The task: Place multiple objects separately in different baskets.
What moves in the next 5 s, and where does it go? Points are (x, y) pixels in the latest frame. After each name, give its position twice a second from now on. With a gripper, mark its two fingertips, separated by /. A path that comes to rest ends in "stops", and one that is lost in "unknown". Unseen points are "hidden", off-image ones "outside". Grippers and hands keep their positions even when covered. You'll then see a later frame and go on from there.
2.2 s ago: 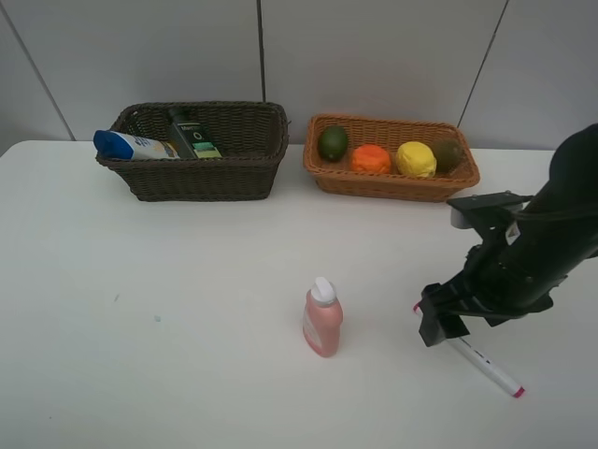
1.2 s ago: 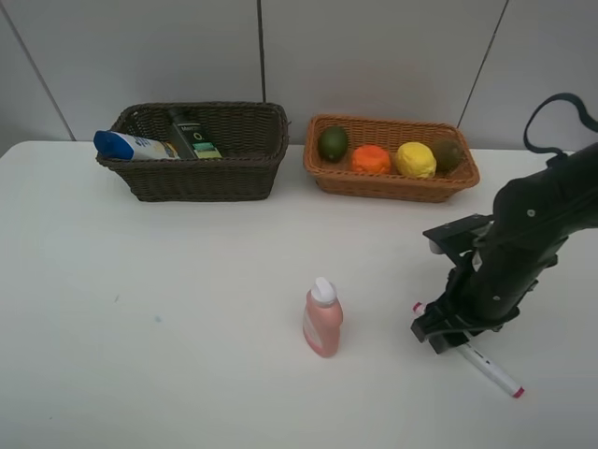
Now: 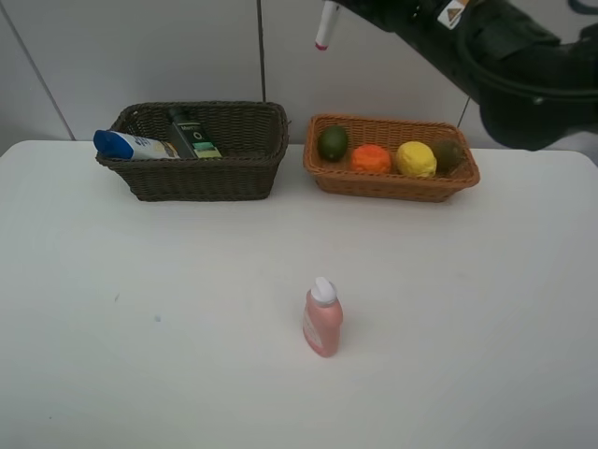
white marker with pink ends: (330, 11) (256, 44) (241, 123) (242, 127) (242, 130) stops
pink bottle with white cap: (322, 318) (322, 318) (322, 318) (322, 318) (322, 318) (322, 318) (322, 318) (322, 318) (322, 318) (328, 317) (274, 197)
black robot gripper: outside (245, 67)/(249, 41) (224, 79)/(226, 51) (247, 130)/(271, 101) (269, 181)/(315, 151) (292, 232)/(360, 202) (301, 309)/(364, 264) (308, 312)/(365, 270) (303, 333)/(359, 293) (315, 329)/(351, 299) (258, 198)/(291, 184)

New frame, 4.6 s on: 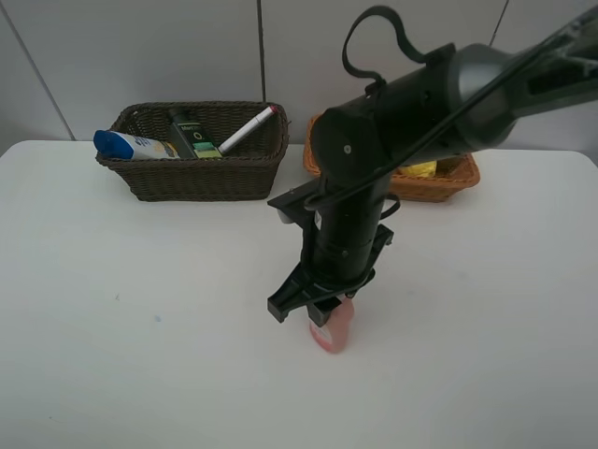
pink bottle with white cap: (331, 317) (252, 150) (222, 74) (241, 116) (254, 152) stops
black robot gripper: (319, 325)/(349, 299) (235, 149)/(269, 139) (206, 80)/(232, 66) (224, 110)/(233, 80) (259, 76)/(262, 38) (439, 120)/(483, 113) (533, 143)/(596, 152) outside outside outside outside

